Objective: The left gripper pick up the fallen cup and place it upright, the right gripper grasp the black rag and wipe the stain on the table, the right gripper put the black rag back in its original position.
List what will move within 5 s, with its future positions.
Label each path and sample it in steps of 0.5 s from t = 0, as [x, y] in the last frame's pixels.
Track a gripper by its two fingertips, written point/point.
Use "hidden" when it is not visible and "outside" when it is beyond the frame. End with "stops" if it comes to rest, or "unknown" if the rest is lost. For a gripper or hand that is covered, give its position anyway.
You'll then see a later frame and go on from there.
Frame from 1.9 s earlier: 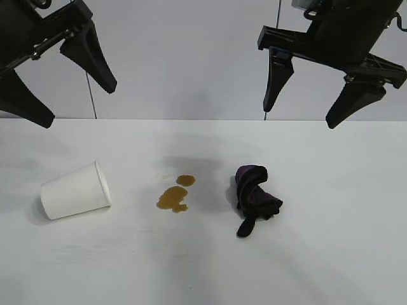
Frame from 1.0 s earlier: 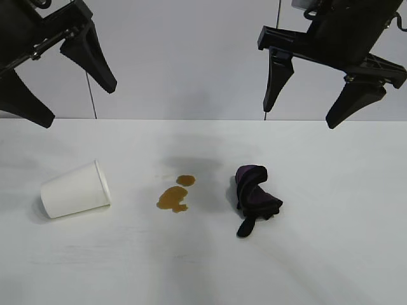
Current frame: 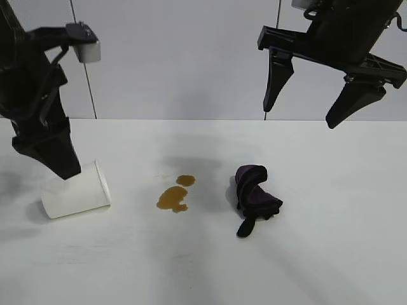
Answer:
white paper cup: [76, 191] [76, 191] [76, 190] [84, 174] [103, 130] [99, 138] [105, 173] [104, 188] [98, 197] [81, 201] [81, 201]
robot's left gripper: [73, 153]/[78, 179] [90, 181]/[99, 205] [102, 190]/[109, 215] [108, 203]/[113, 220] [140, 129]/[144, 142] [129, 117]/[132, 131] [132, 165]/[134, 180] [138, 182]/[140, 200] [138, 157]/[142, 177] [117, 101]/[131, 95] [49, 118]/[84, 92]
robot's right gripper: [279, 116]/[318, 126] [279, 116]/[318, 125] [277, 113]/[316, 123] [278, 113]/[316, 123] [279, 112]/[318, 121] [279, 111]/[317, 120] [279, 111]/[317, 120] stops

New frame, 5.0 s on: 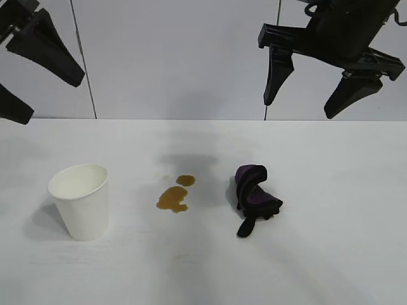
black and purple rag: [256, 197] [256, 197] [256, 197] [256, 197] [254, 196] [251, 194] [231, 196] [215, 196] [214, 199] stops
robot's left gripper: [49, 118]/[84, 92] [45, 118]/[81, 91] [44, 117]/[81, 90] [44, 117]/[81, 89] [43, 118]/[82, 88] [69, 140]/[108, 110] [74, 134]/[112, 104] [74, 134]/[112, 104] [74, 135]/[112, 105] [72, 138]/[111, 108] [72, 138]/[111, 108]
robot's right gripper: [279, 109]/[317, 117] [263, 148]/[298, 150] [252, 183]/[281, 184] [258, 201]/[270, 202] [263, 198]/[264, 199] [256, 193]/[257, 193] [202, 160]/[202, 160] [175, 166]/[176, 166] [170, 185]/[175, 186] [186, 177]/[208, 178] [199, 176]/[222, 175]

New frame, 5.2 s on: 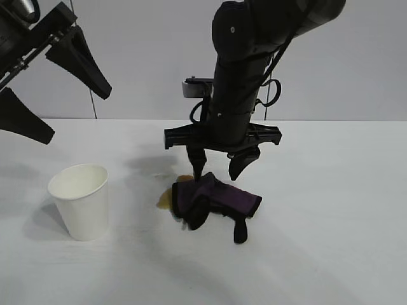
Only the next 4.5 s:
black and purple rag: [214, 201] [216, 202] [208, 200] [191, 199] [190, 194] [214, 183] [250, 189] [265, 201] stops
robot's right gripper: [202, 181]/[224, 180] [207, 196]/[223, 194] [209, 195]/[209, 195] [167, 192]/[167, 192] [161, 198]/[161, 198] [204, 176]/[205, 176] [234, 184]/[234, 184] [247, 170]/[275, 170] [272, 123]/[312, 131] [286, 128]/[327, 143]

